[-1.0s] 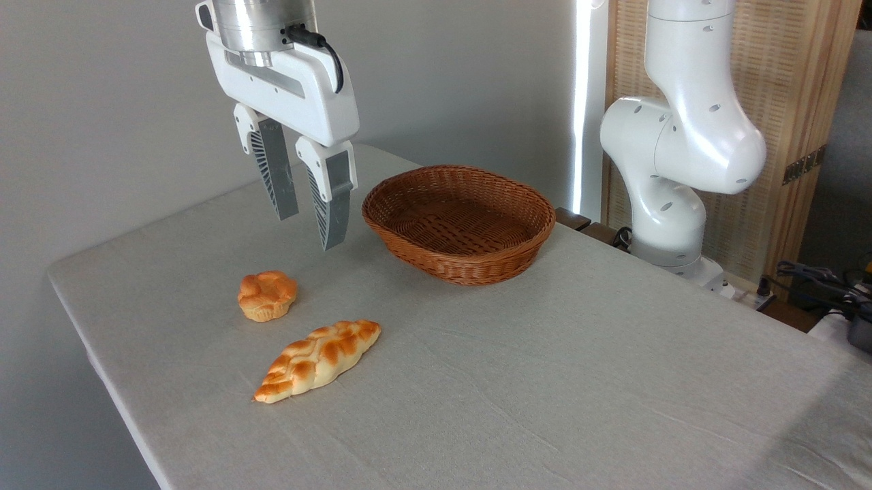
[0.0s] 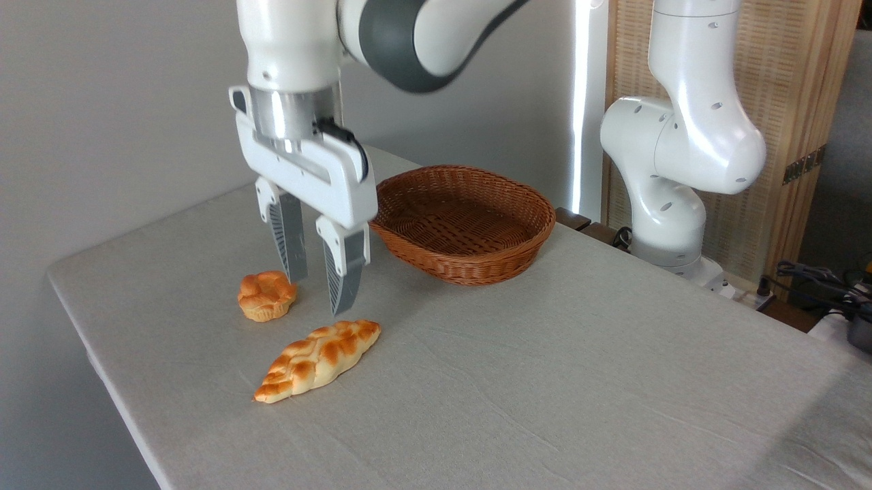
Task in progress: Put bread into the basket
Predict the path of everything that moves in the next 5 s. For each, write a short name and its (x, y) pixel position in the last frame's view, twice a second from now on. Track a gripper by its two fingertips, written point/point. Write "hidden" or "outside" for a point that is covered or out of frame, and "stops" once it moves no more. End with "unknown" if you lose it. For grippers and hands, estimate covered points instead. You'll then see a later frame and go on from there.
braided bread loaf: (317, 359) (317, 359) (314, 357) (310, 344) (307, 317) (368, 192) (422, 174) (431, 188) (435, 198) (436, 211) (440, 221)
robot gripper: (298, 279)/(342, 312) (303, 315)/(343, 350) (305, 335)/(341, 369) (305, 330)/(335, 357) (307, 308)/(328, 325) (371, 188)/(384, 197) (424, 170)/(435, 177) (430, 185)/(441, 193) (429, 192)/(445, 202) (420, 194)/(445, 212) (419, 173)/(443, 189)

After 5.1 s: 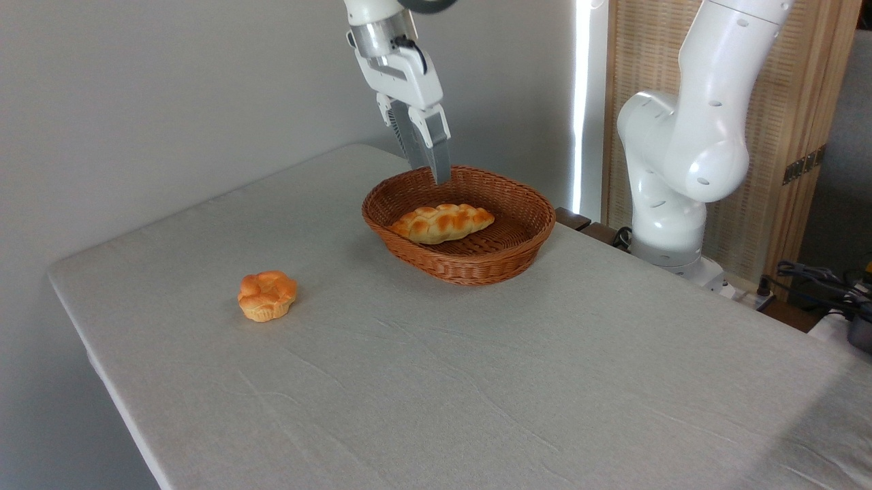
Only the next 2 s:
robot gripper: (420, 167)/(443, 182) (365, 148)/(401, 169) (308, 212)/(348, 236) (296, 216)/(335, 242) (300, 225)/(347, 250)

